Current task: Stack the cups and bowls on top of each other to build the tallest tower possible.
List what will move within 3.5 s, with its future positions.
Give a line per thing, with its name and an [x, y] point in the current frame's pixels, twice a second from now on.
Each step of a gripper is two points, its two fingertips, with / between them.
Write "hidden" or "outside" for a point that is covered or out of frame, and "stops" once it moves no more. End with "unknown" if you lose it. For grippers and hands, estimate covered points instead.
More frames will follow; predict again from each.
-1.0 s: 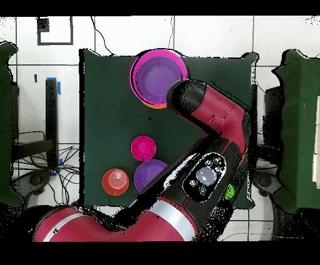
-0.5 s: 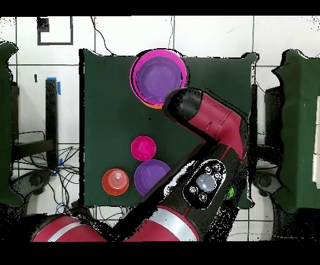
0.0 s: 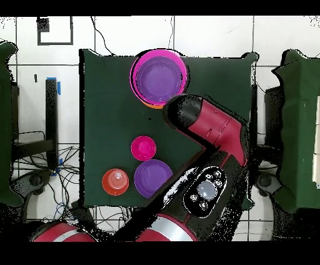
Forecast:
gripper: [203, 110]/[207, 121] [196, 119]/[199, 129] [190, 121]/[194, 131] [190, 124]/[193, 134] [190, 133]/[193, 143] [190, 141]/[194, 150] [199, 140]/[202, 149] [206, 137]/[209, 146]

